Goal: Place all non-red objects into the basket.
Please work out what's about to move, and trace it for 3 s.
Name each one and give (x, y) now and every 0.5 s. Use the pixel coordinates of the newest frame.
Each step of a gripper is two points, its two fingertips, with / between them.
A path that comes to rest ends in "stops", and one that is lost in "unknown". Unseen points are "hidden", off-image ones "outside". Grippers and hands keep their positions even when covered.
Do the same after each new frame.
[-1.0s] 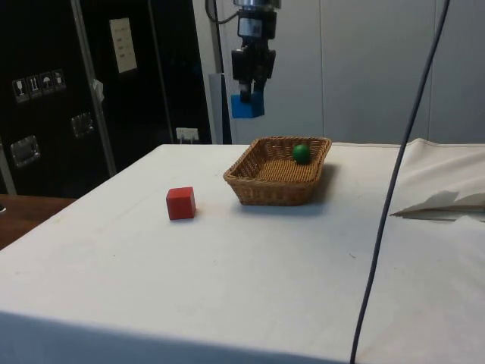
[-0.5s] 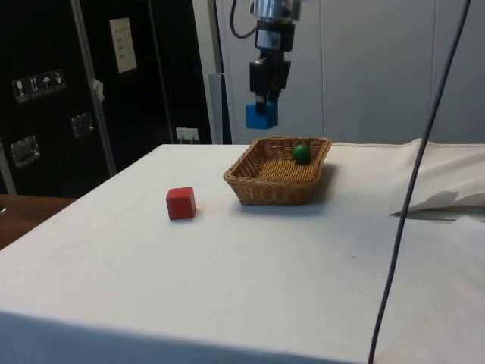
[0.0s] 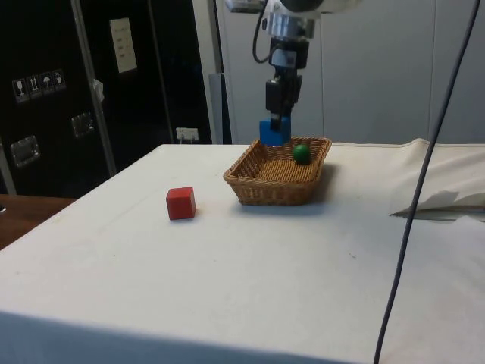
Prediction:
blue cube: (275, 132) (283, 147) (282, 157) (283, 168) stops
black robot gripper: (275, 129)/(285, 122) (284, 146)/(293, 138) (282, 157)/(291, 147) (277, 162)/(292, 149) (270, 158)/(287, 145) (266, 150)/(280, 137) (262, 143)/(274, 130)

